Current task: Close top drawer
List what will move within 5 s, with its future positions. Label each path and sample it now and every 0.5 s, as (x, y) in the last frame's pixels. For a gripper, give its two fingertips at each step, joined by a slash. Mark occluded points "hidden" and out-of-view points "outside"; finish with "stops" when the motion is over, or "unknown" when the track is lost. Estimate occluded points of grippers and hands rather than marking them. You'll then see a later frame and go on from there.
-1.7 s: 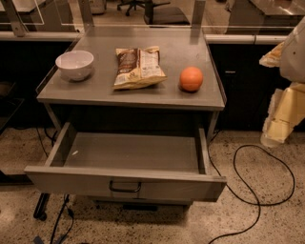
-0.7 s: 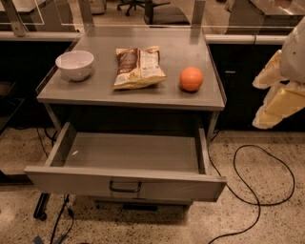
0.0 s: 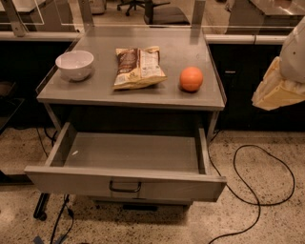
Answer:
grey top drawer: (128, 163) (128, 163) (128, 163) (128, 163) (128, 163) (128, 163) (128, 163) (128, 163) (128, 163) (128, 160) (129, 156)
robot gripper with yellow fingers: (254, 99)/(255, 103) (248, 115)/(250, 119) (242, 131)/(244, 135) (236, 148)/(238, 153) (230, 164)/(233, 168) (218, 179)/(221, 184) (209, 188)/(212, 193) (204, 192)/(207, 197) (196, 192)/(198, 197) (190, 187)/(192, 191) (187, 180)/(188, 184)

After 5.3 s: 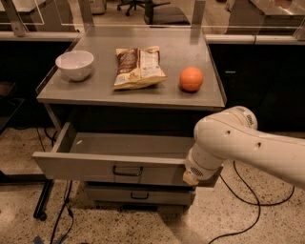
grey top drawer: (130, 154) (130, 152) (130, 152) (130, 151) (131, 147) (132, 144) stops
robot gripper with yellow fingers: (185, 176)/(187, 181) (184, 170)/(186, 174) (184, 170)/(186, 174) (186, 167)/(184, 178) (189, 159)/(179, 190) (191, 155)/(177, 196) (190, 158)/(179, 190) (183, 163)/(183, 173) (177, 157)/(178, 162) (170, 151)/(172, 156) (164, 148)/(166, 152)

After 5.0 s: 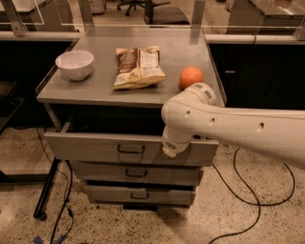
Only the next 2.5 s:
grey top drawer: (132, 143) (132, 142) (132, 141) (132, 140) (133, 138) (133, 136)
robot gripper with yellow fingers: (164, 148)/(166, 152) (162, 145)/(164, 149) (162, 144)/(163, 148) (163, 142)/(162, 152) (166, 137)/(157, 164) (168, 133)/(154, 172)

